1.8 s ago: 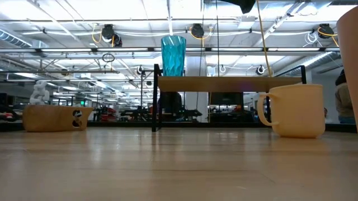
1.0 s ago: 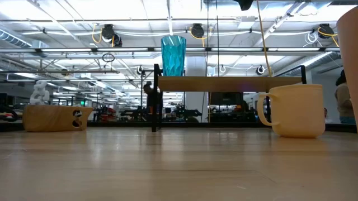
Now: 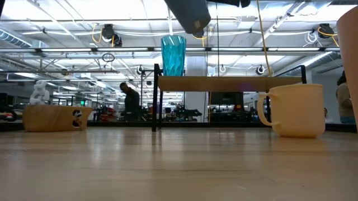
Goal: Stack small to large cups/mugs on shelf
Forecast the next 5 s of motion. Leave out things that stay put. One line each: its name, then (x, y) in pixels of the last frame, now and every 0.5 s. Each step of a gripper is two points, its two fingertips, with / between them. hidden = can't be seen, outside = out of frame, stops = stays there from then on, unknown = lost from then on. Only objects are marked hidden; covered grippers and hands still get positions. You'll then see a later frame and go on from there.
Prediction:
grey plastic cup: (187, 8) (191, 6) (194, 4) (196, 3) (206, 2) (221, 0) hidden hidden hidden hidden hidden
robot's left gripper: outside outside outside outside outside outside outside (187, 3)/outside outside (198, 1)/outside outside
robot's right gripper: outside outside/(197, 14) outside/(191, 5) outside/(191, 4) outside outside outside outside outside outside outside

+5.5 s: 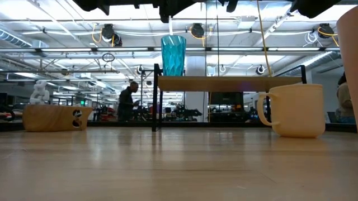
grey plastic cup: (199, 0) (199, 0) (200, 0) (200, 1) (200, 2) (201, 3) (203, 6) (207, 10) (213, 17) (218, 32) (216, 54)
robot's left gripper: outside outside outside (201, 0)/outside (200, 8)/outside (200, 8)/outside (200, 8)/outside (192, 10)/outside (180, 14)/(186, 4) (190, 11)/(192, 3) (196, 17)/(199, 10)
robot's right gripper: outside outside outside outside outside outside outside outside outside (214, 19)/(214, 19) (213, 50)/(213, 50)

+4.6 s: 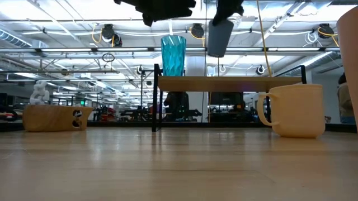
grey plastic cup: (219, 38) (216, 58) (214, 66) (214, 66) (216, 68) stops
robot's left gripper: (192, 13)/(194, 6) (196, 16)/(199, 10) (196, 16)/(199, 9) (197, 14)/(200, 8) (197, 14)/(199, 8) (197, 15)/(199, 8) (197, 12)/(200, 5) (197, 12)/(200, 6) (197, 15)/(199, 8) (195, 20)/(198, 13) (193, 19)/(195, 12)
robot's right gripper: (214, 26)/(214, 26) (212, 53)/(212, 53) (208, 56)/(208, 57) (208, 57)/(209, 57) (209, 59)/(210, 59) (207, 59)/(210, 60) (210, 43)/(214, 47) outside/(223, 2) outside outside outside

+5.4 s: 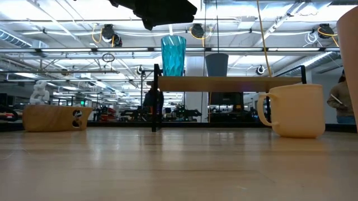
clear glass mug: hidden hidden hidden hidden hidden hidden hidden hidden hidden (337, 42) (293, 23)
robot's right gripper: outside outside outside outside outside outside outside outside outside outside (298, 7)/(298, 7)

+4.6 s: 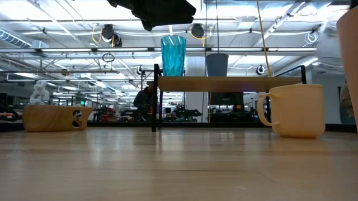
clear glass mug: (337, 42) (281, 18) (245, 18) (237, 19) (238, 6) (239, 0) (239, 0) (239, 0) (248, 2) hidden hidden
robot's left gripper: (192, 20)/(194, 13) (193, 19)/(195, 12) (193, 17)/(195, 10) (193, 18)/(195, 10) (193, 17)/(195, 11) (193, 17)/(195, 10) (194, 16)/(196, 9) (194, 12)/(196, 4) (194, 12)/(196, 4) (194, 11)/(196, 3) (195, 6)/outside
robot's right gripper: (356, 20)/(356, 20) outside (257, 14)/(257, 14) (250, 22)/(250, 22) outside outside outside outside outside outside outside

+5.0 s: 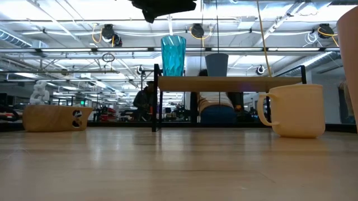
clear glass mug: hidden (258, 20) (257, 32) (254, 53) (253, 65) (255, 69) stops
robot's right gripper: outside outside (255, 25)/(255, 25) (248, 53)/(248, 53) (248, 62)/(248, 62) (251, 66)/(251, 66) (252, 67)/(253, 68) (250, 66)/(254, 67) (253, 45)/(259, 48) (245, 6)/(250, 13) outside

